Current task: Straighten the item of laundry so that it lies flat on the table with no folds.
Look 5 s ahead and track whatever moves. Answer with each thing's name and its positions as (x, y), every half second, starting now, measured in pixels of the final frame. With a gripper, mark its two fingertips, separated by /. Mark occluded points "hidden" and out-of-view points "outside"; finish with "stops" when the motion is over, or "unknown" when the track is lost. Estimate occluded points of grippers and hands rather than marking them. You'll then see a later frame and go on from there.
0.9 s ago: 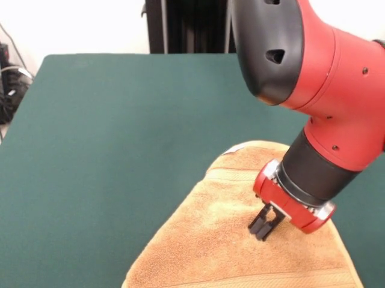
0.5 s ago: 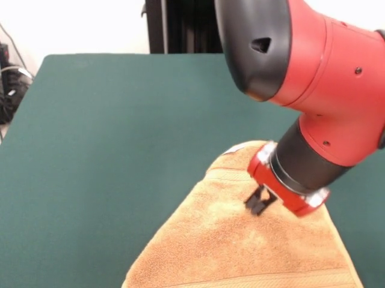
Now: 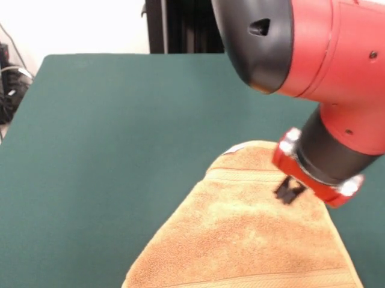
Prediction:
gripper: (282, 200)/(282, 200) (340, 210)/(340, 210) (358, 214)/(358, 214) (367, 215)/(367, 215) (374, 215)/(374, 215) (378, 216)/(377, 216) outside/(358, 209) (380, 232)/(351, 213) (384, 240)/(356, 219) (373, 234)/(342, 214) (369, 210)/(334, 195)

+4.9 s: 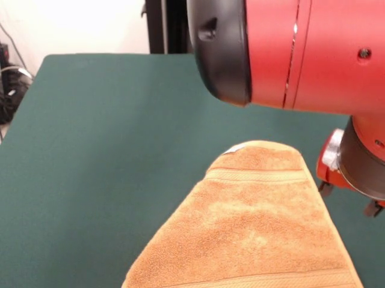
gripper: (370, 212)/(335, 196) (364, 206)/(328, 193) (325, 201)/(291, 189) (275, 178)/(243, 165) (265, 171)/(233, 159) (246, 213)/(213, 201) (225, 229)/(193, 220) (219, 209)/(187, 202) (221, 207)/(190, 200) (209, 214)/(179, 208) (200, 206)/(170, 203)

